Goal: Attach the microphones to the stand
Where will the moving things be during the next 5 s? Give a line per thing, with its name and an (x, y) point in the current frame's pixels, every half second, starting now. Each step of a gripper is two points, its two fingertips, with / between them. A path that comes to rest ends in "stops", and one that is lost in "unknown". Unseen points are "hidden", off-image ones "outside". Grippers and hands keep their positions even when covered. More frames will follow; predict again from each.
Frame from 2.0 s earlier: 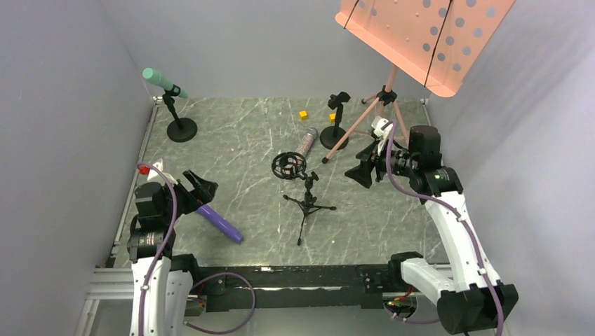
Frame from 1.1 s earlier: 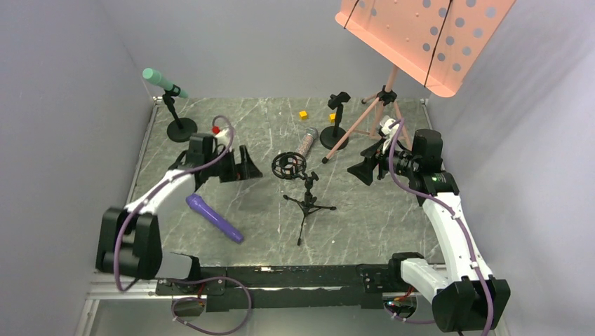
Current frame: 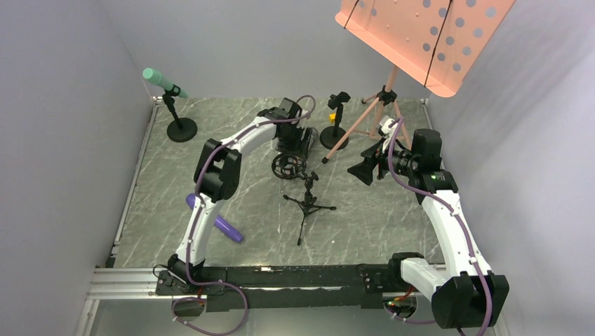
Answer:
glittery microphone with silver head: (303, 149) (292, 151) (255, 129) (250, 140) (279, 148) (310, 146) (323, 145) (325, 143) (312, 134) (297, 125) (279, 126)
robot's left gripper: (291, 155)/(306, 159) (288, 156)/(295, 159) (240, 135)/(249, 136) (249, 153)/(257, 157) (282, 157)/(287, 164) (314, 155)/(319, 163) (324, 155)/(330, 163) (327, 156)/(333, 164) (328, 154)/(335, 164) (258, 156)/(280, 175) (238, 196)/(260, 205)
robot's right gripper: (348, 169)/(361, 154) (348, 169)/(361, 154) (345, 180)/(356, 163) (351, 164)/(359, 142) (326, 163)/(328, 136) (324, 152)/(326, 128) (324, 153)/(322, 134) (321, 145)/(320, 134) (318, 142)/(317, 133) (286, 126)/(286, 114) (268, 126)/(269, 114)

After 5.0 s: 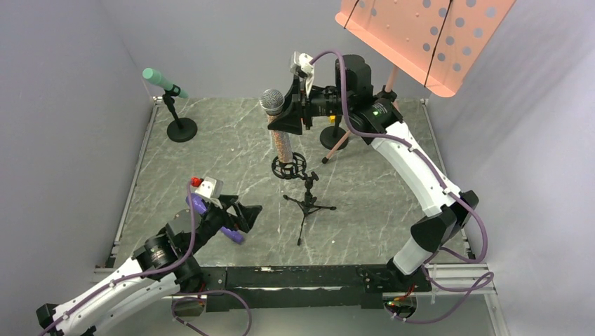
robot's right gripper: (267, 126)/(269, 114) (271, 129)/(273, 117) (276, 133)/(278, 120) (279, 128)/(283, 117) (279, 127)/(283, 117) (274, 128)/(278, 118) stops

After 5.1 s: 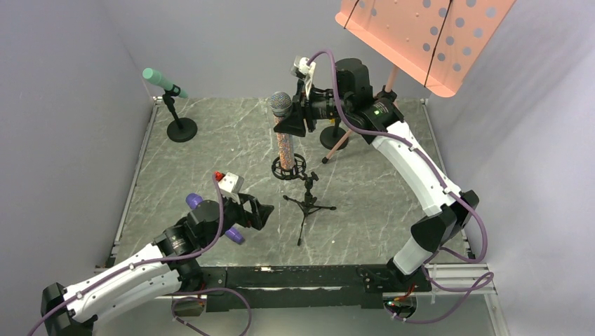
glittery microphone with silver head: (284, 129) (281, 132) (283, 148) (289, 167) stops
robot's left gripper: (250, 195)/(273, 205) (251, 193)/(274, 203) (252, 192)/(274, 202) (250, 192)/(272, 202) (249, 194)/(271, 203) (261, 199)/(279, 212) (273, 199)/(288, 214) (293, 198)/(306, 219) (303, 190)/(315, 212) (304, 181)/(317, 200) (313, 190)/(320, 198)
robot's right gripper: (274, 129)/(277, 119) (271, 133)/(274, 123) (274, 155)/(278, 145) (281, 172)/(283, 161) (281, 180)/(284, 159) (291, 183)/(293, 158) (299, 174)/(303, 153) (329, 197)/(330, 173) (341, 200)/(343, 175) stops

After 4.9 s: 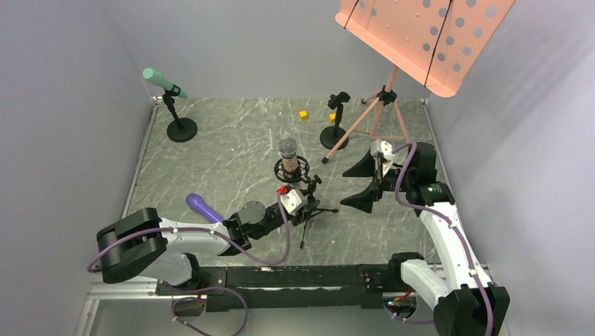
glittery microphone with silver head: (290, 164) (287, 159) (262, 133) (212, 89) (204, 79) (202, 85) stops
black tripod stand with shock mount: (305, 195) (301, 188) (275, 162) (231, 119) (224, 109) (223, 112) stops
robot's left gripper: (313, 190)/(320, 200) (318, 191)/(318, 191) (283, 157)/(283, 158) (239, 106)/(239, 106) (231, 98)/(231, 98) (225, 102)/(232, 104) (217, 105)/(236, 112) (210, 121)/(232, 126) (195, 144)/(222, 150) (200, 173)/(226, 180) (200, 173)/(225, 180)
robot's right gripper: (341, 200)/(343, 174) (341, 200)/(343, 174) (340, 200)/(343, 174) (340, 200)/(342, 174) (340, 199)/(342, 174) (341, 200)/(342, 175) (341, 200)/(342, 175) (341, 199)/(343, 174) (344, 196)/(348, 169) (348, 144)/(355, 115) (339, 117)/(348, 92)

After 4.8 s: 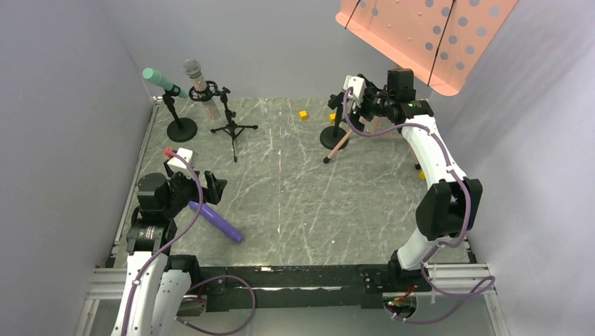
black round-base stand with clip: (336, 124) (336, 124) (336, 126) (324, 127) (290, 141) (283, 184) (285, 195) stops
robot's left gripper: (199, 173)/(225, 180) (200, 173)/(226, 181) (201, 173)/(226, 181) (201, 173)/(226, 181) (201, 174)/(226, 181) (198, 172)/(223, 176) (215, 186)/(234, 185) (215, 196)/(233, 190) (212, 210)/(233, 199) (211, 214)/(235, 202) (209, 226)/(228, 213)
robot's right gripper: (342, 120)/(350, 95) (334, 116)/(344, 94) (335, 108)/(339, 100) (329, 110)/(331, 105) (293, 113)/(294, 108) (288, 162)/(288, 157) (295, 188)/(293, 175) (318, 193)/(318, 164) (338, 199)/(344, 173) stops

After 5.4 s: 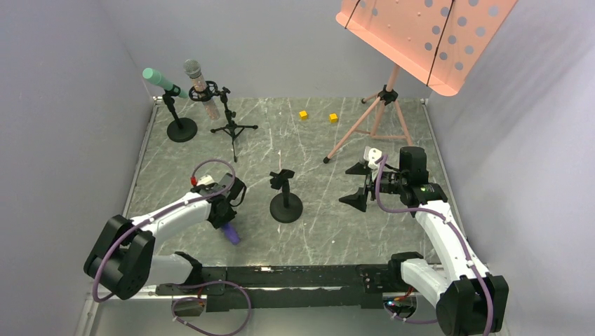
purple microphone: (218, 218) (229, 199) (255, 176) (297, 164) (336, 157) (351, 155) (357, 155) (356, 150) (339, 141) (326, 142) (313, 143)
robot's left gripper: (221, 223)/(225, 220) (229, 207)/(237, 205) (253, 184)/(259, 190) (305, 175)/(308, 184) (335, 167)/(338, 176) (352, 163)/(356, 172) (355, 164)/(359, 174) (316, 158)/(331, 187) (252, 168)/(272, 195) (264, 183)/(281, 208) (264, 173)/(277, 195)
robot's right gripper: (339, 199)/(346, 172) (340, 199)/(347, 172) (348, 182)/(356, 153) (351, 165)/(359, 135) (354, 160)/(355, 131) (347, 162)/(346, 137) (345, 154)/(345, 141) (343, 153)/(342, 141) (325, 145)/(326, 130) (307, 152)/(307, 139) (298, 152)/(298, 140)

